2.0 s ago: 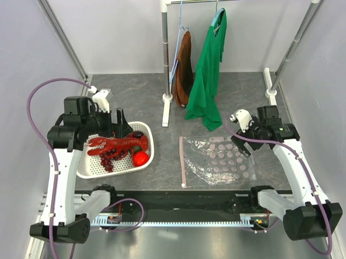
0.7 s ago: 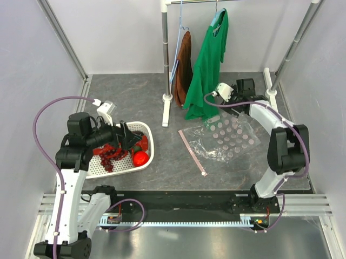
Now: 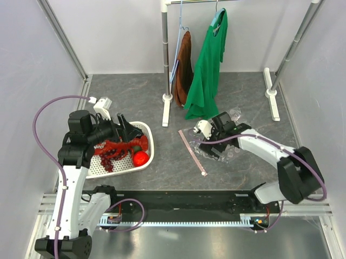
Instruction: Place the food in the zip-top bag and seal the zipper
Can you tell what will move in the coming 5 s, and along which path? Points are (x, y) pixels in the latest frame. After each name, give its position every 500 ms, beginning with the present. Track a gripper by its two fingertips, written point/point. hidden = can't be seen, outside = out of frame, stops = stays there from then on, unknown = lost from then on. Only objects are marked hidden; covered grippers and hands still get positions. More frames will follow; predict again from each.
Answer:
clear zip-top bag with pink dots: (217, 140) (217, 137) (217, 134) (217, 138) (217, 140) (217, 140) (217, 140) (217, 141) (218, 144) (219, 148) (216, 144)
left gripper: (138, 137)/(143, 132) (139, 139)/(144, 133) (145, 142)/(150, 138) (163, 144)/(171, 141) (179, 142)/(187, 138) (183, 141)/(190, 137) (185, 141)/(192, 136) (183, 144)/(190, 140) (183, 145)/(188, 142) (185, 140)/(186, 138) (188, 132)/(189, 130)
right gripper: (216, 159)/(201, 148) (210, 150)/(201, 143) (210, 139)/(207, 136) (210, 140)/(208, 138) (210, 143)/(209, 141) (210, 143)/(208, 141) (210, 143)/(208, 141) (211, 142)/(209, 140) (213, 145)/(209, 142) (217, 155)/(206, 147) (212, 149)/(198, 142)

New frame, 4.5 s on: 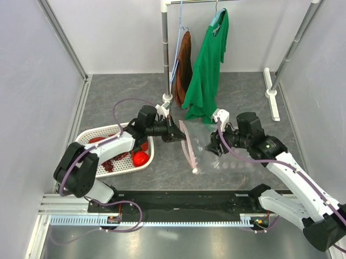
clear zip-top bag with pink dots: (219, 148) (215, 143) (212, 139) (211, 137) (211, 137) (209, 140) (211, 144) (219, 147) (219, 146) (219, 145) (222, 145)
left gripper: (185, 139)/(186, 138) (188, 131)/(189, 130) (190, 125)/(191, 123) (191, 122)/(192, 121) (190, 125)/(191, 123) (181, 131)/(183, 129) (163, 134)/(167, 131) (115, 134)/(122, 130) (92, 144)/(98, 137) (100, 155)/(104, 146) (110, 153)/(112, 145)
right gripper: (217, 155)/(205, 148) (212, 148)/(198, 141) (205, 142)/(192, 135) (200, 136)/(191, 131) (204, 127)/(202, 125) (213, 127)/(211, 125) (213, 132)/(210, 130) (208, 137)/(206, 135) (204, 137)/(202, 135) (201, 137)/(199, 135) (205, 137)/(203, 135)

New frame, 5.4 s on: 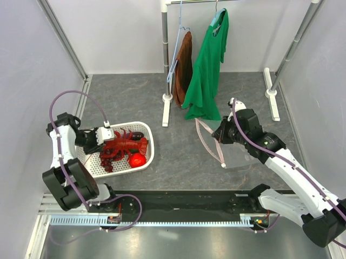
clear zip-top bag with pink dots: (228, 144) (229, 142) (226, 140) (225, 141) (225, 142) (223, 139) (218, 140) (216, 143) (215, 144) (213, 141) (212, 140)
red toy lobster: (119, 146) (138, 134) (163, 142) (171, 140) (182, 140) (188, 144) (185, 140) (192, 137) (196, 140) (206, 143) (209, 144)
left gripper: (110, 150)/(111, 144) (128, 140)/(130, 133) (151, 146)/(154, 138) (162, 144)/(166, 137) (174, 144)/(177, 137) (180, 148)/(184, 140) (179, 145)/(182, 137) (186, 141)/(190, 134) (191, 141)/(196, 134) (168, 139)/(176, 135) (142, 147)/(150, 142)
right gripper: (214, 137)/(211, 134) (212, 135)/(210, 133) (209, 133)/(207, 131) (208, 134)/(205, 132) (206, 135)/(204, 133) (204, 136)/(202, 134) (204, 136)/(202, 134) (200, 133)/(198, 131) (198, 131)/(196, 129) (202, 127)/(201, 125) (212, 125)/(210, 123)

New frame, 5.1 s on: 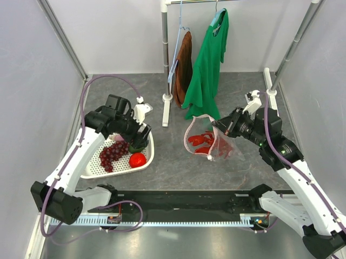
clear zip-top bag with pink dots: (212, 140) (212, 143) (212, 144) (212, 144) (212, 145) (212, 145) (209, 144) (206, 142) (205, 141) stops
red toy lobster: (210, 145) (212, 146) (212, 147) (212, 148) (212, 148) (212, 148) (209, 146) (206, 146) stops
bunch of dark red grapes: (112, 155) (112, 155) (112, 155) (113, 153) (116, 146) (153, 122) (185, 118) (194, 126) (195, 136) stops
left gripper: (139, 148)/(148, 142) (128, 153)/(137, 145) (116, 156)/(125, 147) (115, 157)/(124, 148) (111, 148)/(119, 140) (148, 128)/(152, 121) (181, 124)/(182, 118) (189, 134)/(190, 127) (189, 145)/(190, 138) (191, 145)/(192, 138) (187, 145)/(189, 140)
right gripper: (213, 125)/(211, 123) (212, 128)/(211, 126) (211, 129)/(209, 127) (210, 130)/(208, 128) (210, 130)/(208, 128) (209, 130)/(207, 128) (206, 127)/(204, 125) (204, 123)/(203, 121) stops

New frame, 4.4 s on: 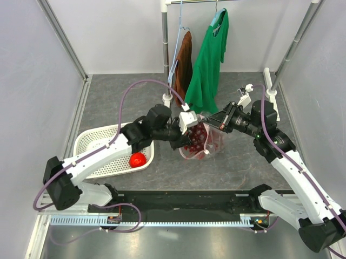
clear zip-top bag with pink dots: (201, 138) (203, 139) (205, 141) (208, 142) (203, 147) (199, 145) (197, 142) (211, 165) (218, 178) stops
red toy lobster: (202, 144) (205, 145) (207, 147) (209, 148) (201, 156) (198, 154) (200, 149) (215, 169) (223, 180) stops
bunch of dark red grapes: (197, 138) (196, 138) (196, 138) (195, 139) (199, 140) (200, 136) (200, 132) (205, 157) (208, 170) stops
left gripper: (191, 145)/(193, 138) (188, 145)/(189, 140) (184, 145)/(186, 141) (180, 145)/(182, 143) (178, 142)/(180, 140) (172, 134)/(174, 132) (162, 125)/(164, 123) (144, 135)/(150, 132) (134, 141)/(142, 136) stops
right gripper: (203, 121)/(202, 119) (205, 122)/(203, 120) (206, 123)/(205, 122) (208, 125)/(206, 123) (219, 131)/(217, 129) (221, 131)/(219, 129) (217, 129)/(215, 126) (223, 139)/(214, 133) (217, 160)/(205, 152) (200, 189)/(185, 176) (191, 189)/(183, 181)

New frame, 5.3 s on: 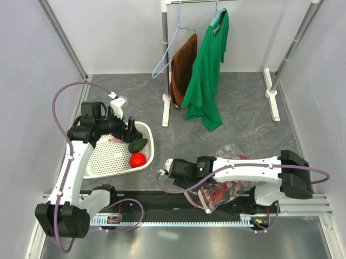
clear zip-top bag with pink dots: (218, 178) (212, 167) (209, 160) (210, 159) (210, 158) (209, 157) (208, 156) (208, 155) (208, 155) (208, 155) (205, 154)
red toy lobster: (223, 180) (215, 170) (210, 163) (211, 163) (211, 162) (210, 161) (210, 161) (209, 161) (209, 161) (209, 160) (204, 161)
bunch of dark red grapes: (208, 170) (199, 161) (194, 155) (196, 154) (197, 152) (197, 151) (196, 150) stops
green avocado: (138, 146) (138, 146) (136, 146) (132, 148) (128, 150) (124, 152) (128, 148) (135, 148) (138, 146) (156, 132) (182, 141)
red tomato: (137, 160) (137, 160) (137, 160) (137, 161) (134, 162) (130, 162) stops
left gripper: (134, 142)/(142, 137) (131, 145)/(139, 139) (130, 148)/(139, 144) (131, 152)/(142, 151) (130, 150)/(140, 148) (129, 147)/(138, 145) (128, 148)/(138, 144) (129, 152)/(140, 146) (134, 154)/(145, 147) (154, 140)/(158, 129) (180, 149)/(184, 136)
right gripper: (187, 188)/(182, 185) (192, 164)/(188, 161) (196, 147)/(194, 145) (200, 148)/(198, 146) (201, 145)/(199, 143) (202, 143)/(199, 140) (201, 141)/(198, 139) (201, 141)/(198, 139) (201, 141)/(198, 139) (202, 140)/(199, 138) (200, 137)/(197, 135)

